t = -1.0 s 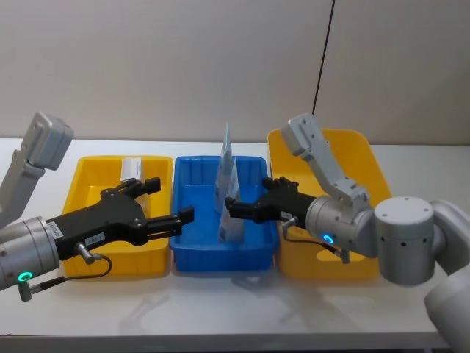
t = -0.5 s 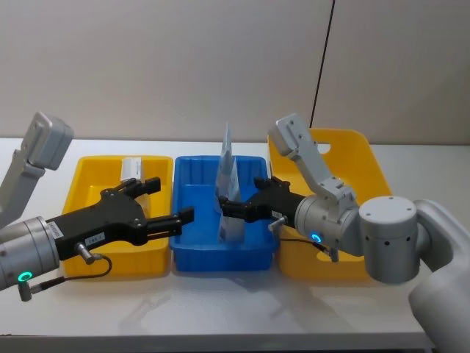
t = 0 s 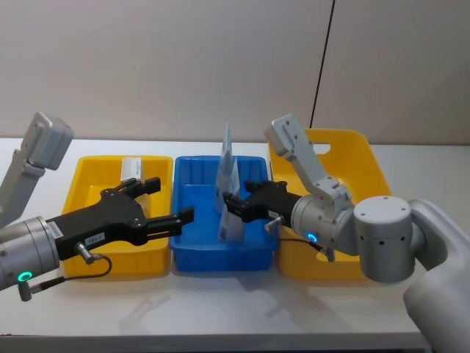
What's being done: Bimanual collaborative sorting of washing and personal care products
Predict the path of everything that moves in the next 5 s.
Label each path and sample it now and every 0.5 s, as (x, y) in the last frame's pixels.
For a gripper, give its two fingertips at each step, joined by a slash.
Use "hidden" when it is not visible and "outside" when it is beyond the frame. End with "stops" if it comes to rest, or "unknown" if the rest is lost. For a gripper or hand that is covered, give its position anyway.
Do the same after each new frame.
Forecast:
light blue cosmetic tube: (231, 208) (233, 207) (235, 193) (238, 172) (251, 137) (294, 108) (322, 103) (322, 124) (315, 205) (305, 211) (304, 211)
robot's right gripper: (225, 195)/(245, 183) (233, 190)/(238, 188) (237, 188)/(239, 187) (243, 161)/(246, 160) (261, 113)/(263, 111) (309, 73)/(312, 72) (344, 80)/(346, 79) (336, 95)/(339, 94) (321, 103)/(342, 94) (312, 108)/(350, 92) (311, 109)/(351, 92)

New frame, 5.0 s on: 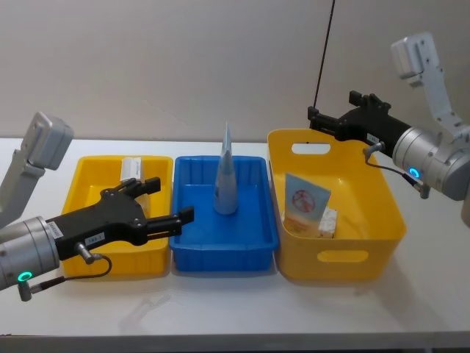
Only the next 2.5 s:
robot's left gripper: (160, 183)/(192, 212) (164, 178)/(195, 207) (168, 168)/(200, 195) (168, 166)/(200, 191) stops
robot's right gripper: (311, 109)/(351, 92) (307, 118)/(345, 100) (296, 146)/(328, 124) (287, 166)/(314, 139) (285, 174)/(310, 144) (284, 176)/(308, 146)

